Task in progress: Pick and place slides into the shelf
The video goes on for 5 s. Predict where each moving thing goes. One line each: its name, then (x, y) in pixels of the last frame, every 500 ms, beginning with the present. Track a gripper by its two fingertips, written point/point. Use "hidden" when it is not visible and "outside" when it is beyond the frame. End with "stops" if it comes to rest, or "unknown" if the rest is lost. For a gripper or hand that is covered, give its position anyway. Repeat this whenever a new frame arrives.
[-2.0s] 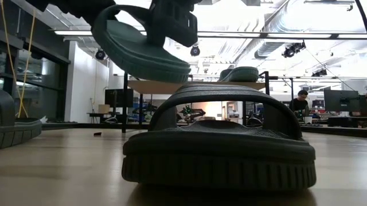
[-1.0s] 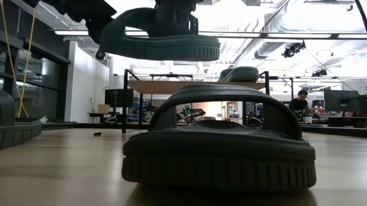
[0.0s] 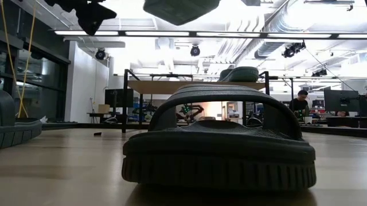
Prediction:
green slide sandal: (181, 5) (185, 26) (190, 43) (196, 56) (201, 69) (209, 71) (210, 72) stops
green slide sandal: (239, 74) (239, 74) (239, 74) (239, 74) (239, 74) (242, 74) (243, 74) (245, 74) stops
robot's left gripper: (116, 14)/(109, 1) (116, 14)/(109, 1) (117, 4)/outside stops
robot's right gripper: outside (190, 18)/(190, 18) (202, 45)/(202, 45) (209, 55)/(209, 55) (208, 66)/(208, 66) (218, 68)/(218, 68) (216, 70)/(216, 70) (219, 72)/(219, 72) (218, 72)/(221, 67) (209, 62)/(212, 57) (181, 48)/(186, 47)

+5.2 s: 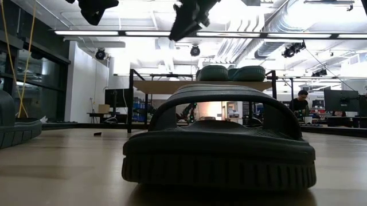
robot's left gripper: (118, 2)/outside (109, 5)/outside (99, 20)/(87, 2) outside outside (71, 34)/(45, 14) (77, 22)/(52, 1) (93, 16)/outside (95, 17)/outside stops
robot's right gripper: (170, 40)/(175, 41) (159, 20)/(163, 28) (157, 5)/(160, 15) outside/(148, 11) outside/(150, 4) (174, 1)/(172, 18) (182, 37)/(180, 52) (207, 48)/(202, 65) (211, 56)/(205, 75) (212, 59)/(204, 81) (215, 84)/(207, 104)

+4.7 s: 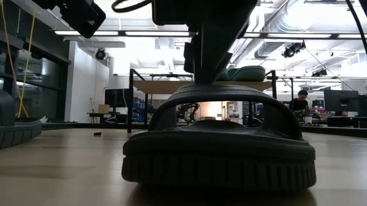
black slide sandal: (219, 140) (219, 140) (220, 140) (224, 143) (206, 123) (172, 72) (161, 32) (150, 14) (150, 9) (149, 1) (147, 2)
robot's left gripper: (95, 16)/outside (95, 15)/outside (95, 14)/outside (95, 16)/outside (101, 41)/(79, 28) (113, 24)/(95, 17) (106, 14)/(94, 17) (113, 22)/(105, 31) (109, 8)/(106, 21) outside outside
robot's right gripper: (211, 69)/(204, 90) (218, 90)/(209, 112) (213, 88)/(205, 107) (210, 95)/(209, 97) (197, 86)/(197, 87) (175, 37)/(175, 37) (163, 11)/(163, 11) outside/(154, 0) outside outside outside

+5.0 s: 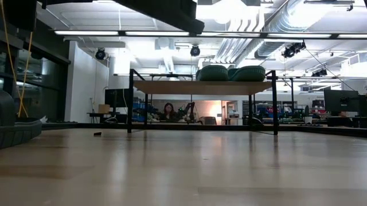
black slide sandal: (147, 2) (144, 1) (140, 1) (140, 0) (139, 0) (134, 2) (134, 12) (147, 31) (158, 47) (166, 58) (172, 65)
robot's left gripper: outside outside outside outside outside outside outside (141, 19)/(141, 21) (153, 38)/(153, 39) (164, 48)/(164, 49) (168, 55)/(169, 56)

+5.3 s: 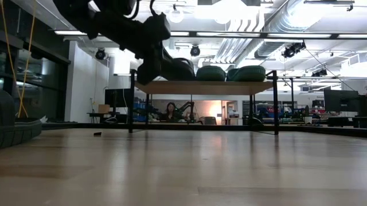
green slide sandal: (210, 73) (222, 73) (224, 73) (226, 73) (228, 73) stops
green slide sandal: (247, 74) (255, 73) (258, 73) (260, 73) (262, 73) stops
black slide sandal: (174, 69) (185, 63) (187, 64) (189, 66) (191, 67) (194, 68) (193, 71) stops
wooden shelf with black frame: (204, 101) (210, 101) (212, 101) (214, 101) stops
robot's left gripper: (174, 62)/(174, 63) (188, 48)/(188, 49) (182, 57)/(183, 58) (191, 57)/(191, 58) (195, 54)/(195, 56) (200, 50)/(201, 57) (197, 55)/(199, 65) (203, 51)/(205, 61) (187, 41)/(189, 53) (161, 35)/(163, 45) (134, 36)/(131, 39)

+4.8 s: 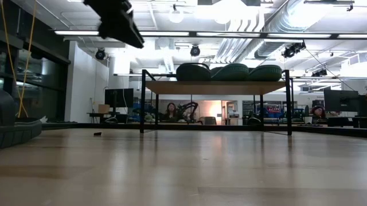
dark gray slide sandal: (8, 122) (8, 122) (8, 122) (8, 122) (8, 122) (8, 122) (8, 122) (8, 122) (7, 120) (13, 90) (23, 61)
robot's left gripper: (144, 40)/(144, 46) (109, 31)/(101, 30) (82, 41)/(70, 38) (66, 54)/(54, 49) (22, 77)/outside (4, 86)/outside outside outside outside outside outside

